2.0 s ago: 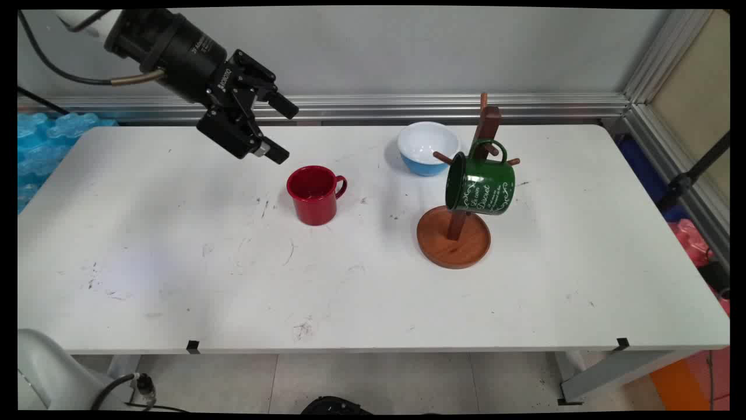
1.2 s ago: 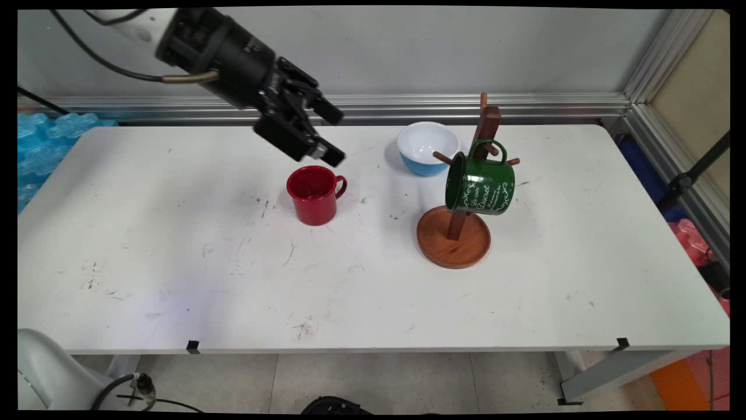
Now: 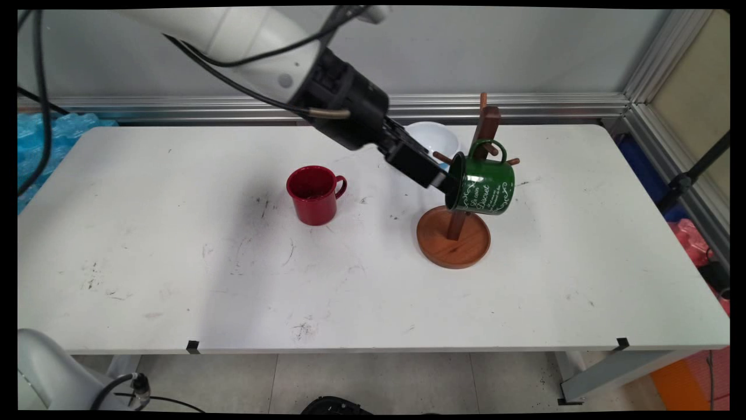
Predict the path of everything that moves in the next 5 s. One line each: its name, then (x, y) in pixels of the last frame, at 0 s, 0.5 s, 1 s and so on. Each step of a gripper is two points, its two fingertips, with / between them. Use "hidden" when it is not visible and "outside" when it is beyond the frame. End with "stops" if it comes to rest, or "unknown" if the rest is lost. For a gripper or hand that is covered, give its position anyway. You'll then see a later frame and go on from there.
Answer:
green mug with white lettering: (480, 182) (480, 182) (480, 182) (480, 182) (480, 182) (482, 180) (490, 174) (493, 173) (495, 178) (496, 191) (487, 201)
black two-finger gripper: (456, 188)/(429, 155) (485, 194)/(458, 162) (500, 199)/(472, 167) (506, 199)/(477, 167) (504, 197)/(475, 166) (504, 193)/(481, 169) (498, 187)/(493, 182) (497, 186)/(494, 181) (497, 192)/(494, 187) (498, 206)/(495, 201) (487, 218)/(485, 212)

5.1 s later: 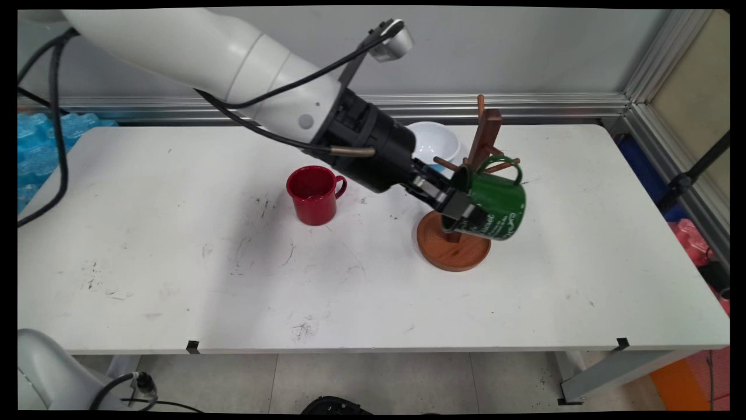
green mug with white lettering: (486, 202) (439, 199) (393, 198) (353, 202) (314, 207) (290, 216) (275, 229) (264, 241) (269, 249) (273, 252) (277, 254)
black two-finger gripper: (486, 219)/(484, 213) (437, 216)/(436, 210) (389, 217)/(390, 211) (347, 221)/(349, 215) (307, 226)/(309, 220) (282, 235)/(284, 229) (266, 246)/(268, 240) (254, 257)/(256, 251) (259, 265)/(262, 259) (263, 269)/(266, 263) (268, 271)/(270, 266)

